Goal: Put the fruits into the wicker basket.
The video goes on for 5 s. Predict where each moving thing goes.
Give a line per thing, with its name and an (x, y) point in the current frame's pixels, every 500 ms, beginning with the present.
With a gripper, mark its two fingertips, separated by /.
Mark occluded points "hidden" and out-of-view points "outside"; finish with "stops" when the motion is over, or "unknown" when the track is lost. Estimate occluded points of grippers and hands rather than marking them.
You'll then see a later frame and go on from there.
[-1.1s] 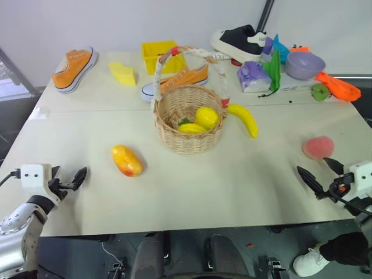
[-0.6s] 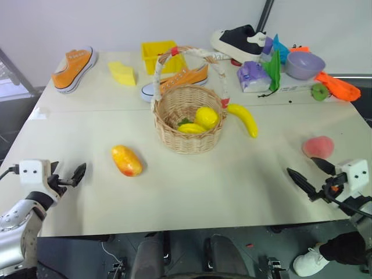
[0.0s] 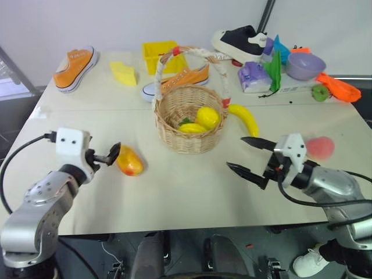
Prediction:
yellow-red mango: (127, 160) (127, 161) (128, 161) (123, 143) (164, 109) (185, 114) stops
yellow banana: (245, 117) (245, 117) (245, 117) (245, 117) (245, 117) (245, 117) (247, 116) (260, 110) (245, 115) (198, 104) (188, 109)
left gripper: (120, 142)/(92, 137) (140, 143)/(113, 139) (141, 159)/(116, 157) (133, 144)/(114, 140) (176, 111)/(156, 98) (199, 111)/(180, 97) (196, 118)/(177, 96) (188, 134)/(171, 113) (169, 140)/(153, 119) (156, 139)/(138, 119) (166, 141)/(149, 119)
right gripper: (226, 162)/(241, 138) (211, 169)/(221, 140) (210, 177)/(218, 147) (208, 174)/(217, 145) (209, 167)/(219, 138) (225, 153)/(240, 132) (248, 127)/(266, 120) (267, 124)/(280, 118) (257, 127)/(267, 119) (212, 114)/(222, 105) (214, 117)/(225, 104)

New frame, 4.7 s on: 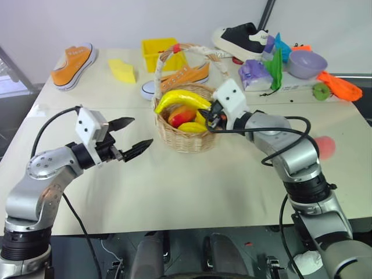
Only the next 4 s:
yellow-red mango: (185, 117) (185, 117) (185, 117) (185, 117) (185, 117) (183, 117) (180, 117) (181, 116) (232, 101)
yellow banana: (184, 99) (190, 115) (189, 119) (187, 119) (187, 119) (185, 119) (183, 119) (185, 118) (235, 103)
pink peach: (319, 148) hidden (319, 148) (319, 148) (262, 125) (201, 107) (178, 100) (180, 96) (233, 80)
wicker basket: (189, 110) (189, 110) (189, 110) (189, 110) (189, 110) (188, 110) (187, 110) (188, 109) (242, 94)
yellow lemon: (207, 118) (211, 116) (209, 116) (208, 116) (208, 116) (206, 116) (205, 115) (207, 114) (260, 102)
ridged yellow fruit: (192, 130) (192, 130) (192, 130) (192, 130) (192, 130) (192, 130) (192, 130) (192, 129) (239, 114)
left gripper: (153, 139)/(135, 119) (174, 142)/(159, 119) (215, 158)/(202, 129) (230, 166)/(218, 135) (189, 151)/(174, 127) (162, 137)/(144, 117) (162, 136)/(145, 116) (168, 139)/(152, 119) (178, 140)/(162, 120)
right gripper: (198, 110)/(208, 102) (224, 122)/(236, 105) (284, 141)/(303, 131) (309, 146)/(329, 141) (251, 129)/(270, 115) (193, 111)/(211, 96) (187, 103)/(207, 86) (213, 101)/(225, 89) (277, 92)/(283, 89)

